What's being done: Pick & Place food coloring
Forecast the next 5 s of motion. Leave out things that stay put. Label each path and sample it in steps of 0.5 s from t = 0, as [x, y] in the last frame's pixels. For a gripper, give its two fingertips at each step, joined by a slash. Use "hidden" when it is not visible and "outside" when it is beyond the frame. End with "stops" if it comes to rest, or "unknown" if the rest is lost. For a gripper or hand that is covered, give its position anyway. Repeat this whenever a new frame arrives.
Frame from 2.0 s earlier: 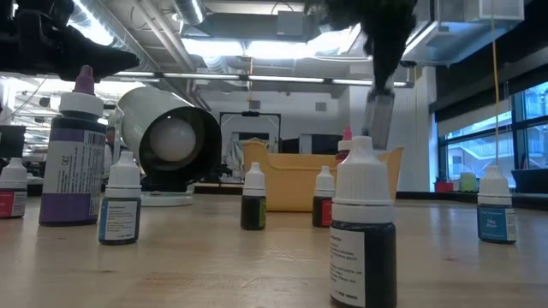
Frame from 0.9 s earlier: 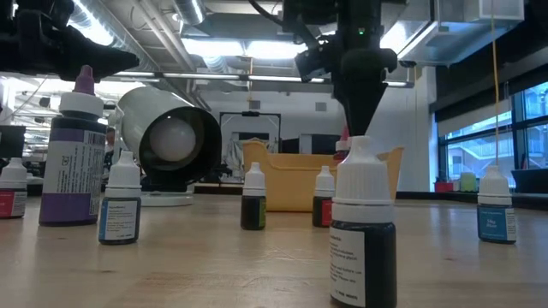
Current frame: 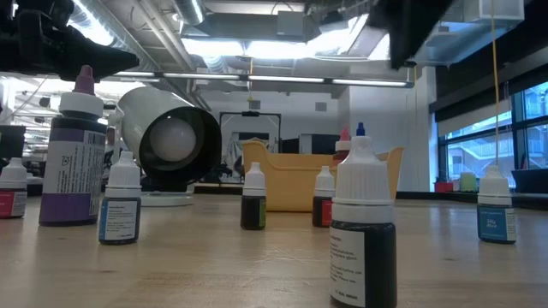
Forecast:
small dark food coloring bottle: hidden hidden hidden hidden hidden hidden hidden hidden hidden [357, 89] [307, 139]
robot's right gripper: [410, 57]/[396, 68] outside outside outside outside outside outside outside outside [359, 84]/[357, 87] [309, 130]/[308, 131]

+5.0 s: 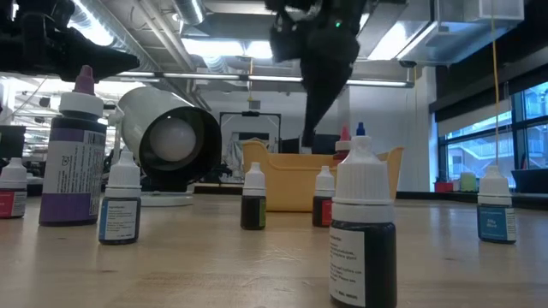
small red-label food coloring bottle: [325, 198] [325, 198] [325, 198] [325, 198] [325, 198] [325, 198] [325, 198] [325, 198] [323, 189] [318, 166] [313, 143]
robot's right gripper: [309, 130]/[308, 131] [297, 180]/[297, 179] [298, 189]/[298, 187] [299, 189]/[299, 187] [302, 157]/[301, 156] [311, 79]/[298, 86] [312, 25]/[293, 46] [335, 172]/[319, 167] [329, 197]/[318, 192] [334, 167]/[328, 167] [313, 120]/[310, 120]

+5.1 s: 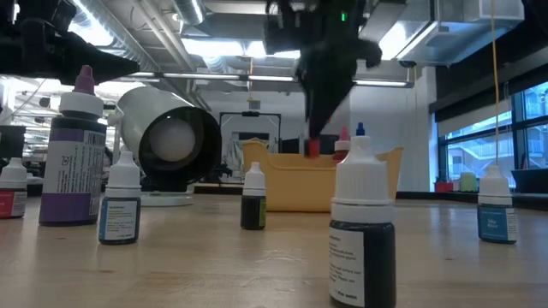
robot's right gripper: [313, 135]/[310, 135] [301, 168]/[299, 167] [308, 183]/[305, 181] [309, 183]/[306, 181] [309, 184]/[306, 181] [313, 177]/[308, 174] [335, 107]/[326, 111] [521, 22]/[468, 46] outside/[509, 55] [524, 59]/[478, 70] [524, 112]/[481, 120]

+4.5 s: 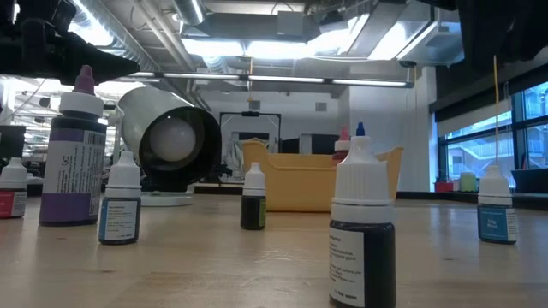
small sky-blue-label food coloring bottle: [496, 207] [496, 207] [496, 207] [496, 207] [498, 207] [501, 208] [508, 209] [470, 167] [365, 114] [312, 140] hidden
robot's right gripper: [524, 59]/[478, 70] [524, 112]/[481, 120] [519, 151]/[476, 154] [513, 179]/[470, 178] [513, 197]/[477, 194] [505, 195]/[480, 193] [537, 225]/[497, 220] [522, 188]/[495, 189] [341, 119]/[337, 121] [312, 147]/[311, 148] [314, 181]/[313, 180]

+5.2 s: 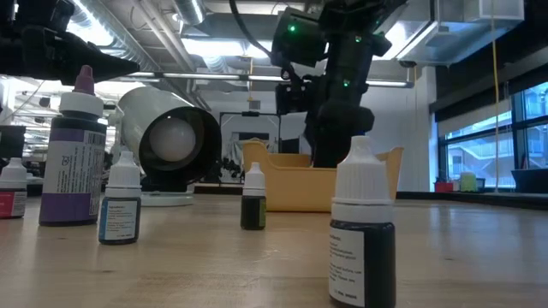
small white-label food coloring bottle: [363, 228] [363, 228] [363, 228] [363, 228] [363, 228] [363, 228] [363, 228] [363, 228] [363, 228] [385, 177] [362, 98]
robot's right gripper: [314, 188]/[313, 187] [314, 188]/[312, 187] [318, 169]/[316, 169] [299, 92]/[291, 101] outside/[280, 16] outside/[288, 17] outside/[305, 25] [411, 190]/[322, 187] [399, 262]/[305, 233] [378, 246]/[344, 237] [363, 74]/[343, 83]

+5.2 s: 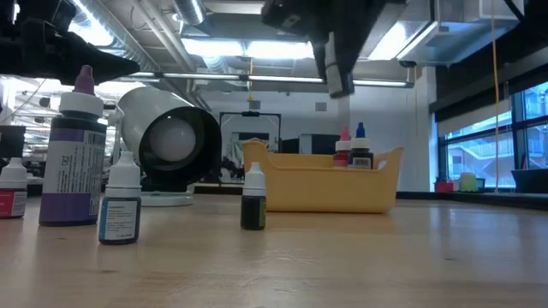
small white-label food coloring bottle: [337, 67] [323, 95] [309, 123] [297, 146] [291, 158] hidden hidden hidden hidden hidden hidden
robot's left gripper: [139, 68]/[137, 67] [139, 68]/[137, 66] [139, 68]/[137, 67] [139, 67]/[137, 67] [139, 67]/[137, 67] [139, 67]/[137, 67] [139, 67]/[137, 67] [139, 67]/[136, 67] [130, 27]/[124, 22] [137, 1]/outside [53, 63]/[48, 57]
robot's right gripper: [344, 71]/[331, 76] [302, 134]/[297, 134] [304, 132]/[301, 132] [299, 150]/[296, 150] [290, 169]/[288, 168] [289, 179]/[286, 178] [289, 180]/[286, 178] [311, 103]/[308, 106] [365, 41]/[355, 53] [376, 45]/[366, 57] [381, 57]/[368, 67]

